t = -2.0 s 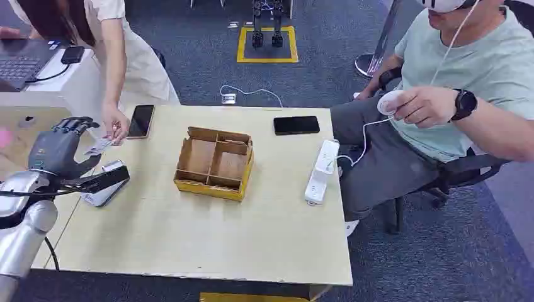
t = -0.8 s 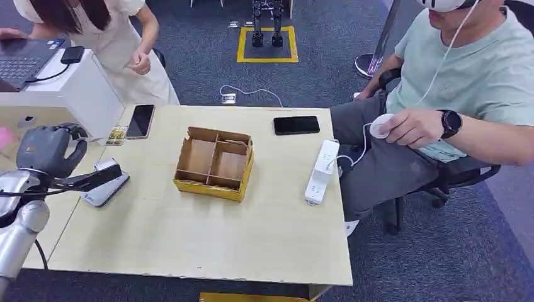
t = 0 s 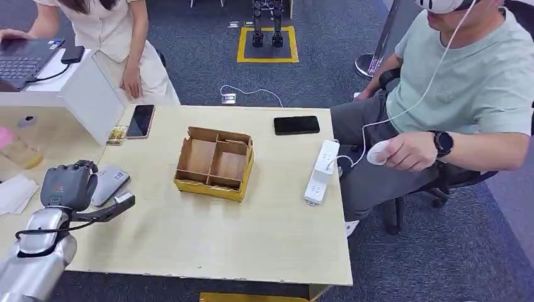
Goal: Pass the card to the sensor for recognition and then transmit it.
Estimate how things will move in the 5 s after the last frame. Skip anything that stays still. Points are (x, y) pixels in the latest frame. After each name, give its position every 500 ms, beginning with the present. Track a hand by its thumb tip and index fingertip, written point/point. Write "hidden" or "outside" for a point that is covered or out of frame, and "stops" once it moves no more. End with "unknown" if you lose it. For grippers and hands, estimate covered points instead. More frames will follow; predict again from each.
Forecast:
white printed card: (91, 173) (90, 174) (98, 183) (106, 190) (107, 193) hidden hidden hidden hidden hidden (120, 134)
robot hand: (94, 175)/(95, 169) (90, 177)/(91, 169) (99, 185)/(99, 177) (107, 192)/(107, 184) (108, 194)/(108, 187) (112, 195)/(112, 188) (116, 191)/(115, 183) (114, 192)/(113, 184) (112, 195)/(110, 186) (113, 180)/(112, 171) (120, 137)/(118, 128)
man's right hand (as seen, with watch): (383, 144)/(377, 159) (380, 148)/(374, 162) (379, 152)/(371, 167) (377, 156)/(370, 171) (375, 156)/(367, 171) (369, 156)/(361, 172) (366, 163)/(359, 179) (367, 170)/(361, 187) (367, 165)/(362, 182) (366, 129)/(359, 144) (359, 87)/(349, 99)

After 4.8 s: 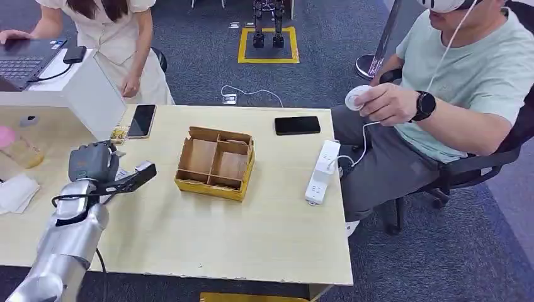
white printed card: (116, 154) (125, 105) (130, 92) (134, 94) (141, 100) (146, 105) (145, 108) stops
robot hand: (116, 156)/(114, 148) (126, 108)/(125, 100) (131, 96)/(129, 87) (134, 98)/(132, 90) (142, 119)/(141, 89) (149, 138)/(150, 88) outside outside outside (179, 217)/(196, 170) (201, 208)/(213, 161)
woman's right hand (as seen): (123, 91)/(125, 97) (137, 72)/(142, 86) (135, 84)/(138, 94) (136, 91)/(139, 99) (142, 93)/(146, 99) (147, 94)/(153, 99) (143, 92)/(148, 96) (140, 90)/(143, 95) (136, 91)/(140, 96) stops
man's right hand (as seen, with watch): (365, 90)/(355, 102) (351, 82)/(341, 94) (345, 86)/(334, 98) (345, 88)/(334, 100) (358, 90)/(348, 102) (374, 90)/(364, 102) (388, 80)/(378, 90) (399, 71)/(388, 80) (398, 68)/(386, 77) (396, 65)/(384, 73) (381, 75)/(370, 85)

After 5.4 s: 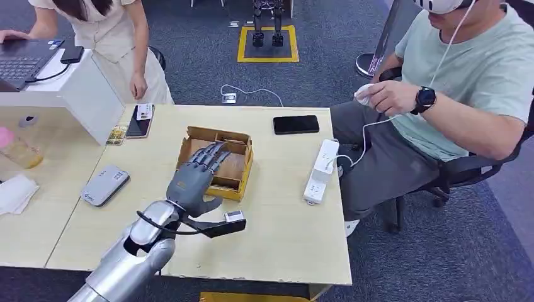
robot hand: (222, 199)/(230, 153) (196, 184)/(198, 140) (177, 185)/(175, 139) (176, 192)/(174, 147) (170, 192)/(170, 159) (163, 190)/(164, 172) (158, 190)/(160, 180) (162, 198)/(164, 173) (166, 205)/(168, 165) (170, 210)/(172, 164) (175, 212)/(175, 165)
man's right hand (as seen, with watch): (367, 87)/(357, 98) (372, 108)/(361, 120) (374, 112)/(363, 125) (377, 108)/(366, 120) (378, 107)/(367, 118) (378, 106)/(367, 117) (378, 105)/(367, 116) (380, 101)/(369, 111) (381, 97)/(370, 107) (382, 94)/(371, 103) (379, 93)/(368, 100)

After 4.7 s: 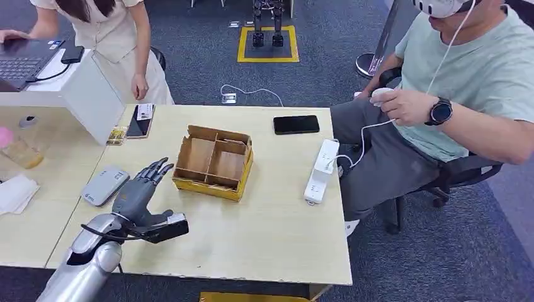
robot hand: (172, 212)/(174, 165) (178, 213)/(176, 165) (187, 206)/(185, 158) (196, 199)/(194, 151) (196, 196)/(195, 150) (190, 192)/(188, 147) (178, 188)/(173, 143) (176, 194)/(179, 151) (177, 201)/(184, 161) (178, 202)/(186, 162) (179, 199)/(186, 168)
man's right hand (as seen, with watch): (383, 93)/(371, 100) (377, 93)/(366, 100) (375, 97)/(364, 104) (372, 101)/(361, 108) (369, 108)/(358, 116) (366, 114)/(356, 123) (365, 117)/(355, 125) (365, 118)/(354, 127) (365, 118)/(354, 127) (366, 118)/(355, 128) (370, 115)/(359, 125)

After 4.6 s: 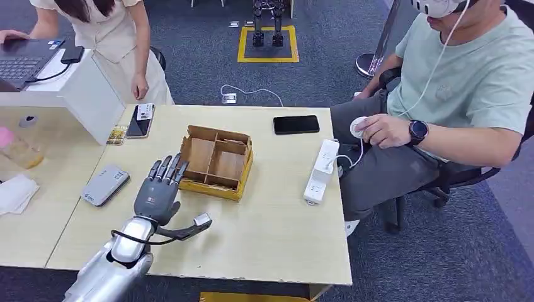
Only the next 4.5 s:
tan card: hidden hidden hidden (187, 186) (186, 185) (167, 152) (143, 112) (123, 80) (118, 77) (114, 74)
robot hand: (179, 203)/(187, 163) (179, 198)/(186, 169) (179, 193)/(185, 176) (179, 188)/(183, 181) (179, 186)/(182, 178) (161, 154)/(163, 146) (139, 115)/(140, 106) (121, 83)/(120, 73) (116, 80)/(114, 69) (112, 78)/(110, 67)
woman's right hand (as seen): (133, 92)/(138, 100) (133, 92)/(138, 100) (133, 92)/(138, 100) (134, 92)/(138, 100) (134, 92)/(138, 101) (135, 84)/(138, 96) (135, 74)/(138, 91) (134, 67)/(135, 85) (126, 70)/(125, 82) (119, 72)/(116, 79)
man's right hand (as seen, with watch): (366, 118)/(355, 128) (370, 114)/(360, 124) (375, 110)/(364, 120) (380, 103)/(370, 113) (390, 84)/(380, 95) (377, 78)/(367, 90) (358, 75)/(348, 88) (343, 74)/(332, 87) (341, 78)/(330, 90) (340, 81)/(329, 92)

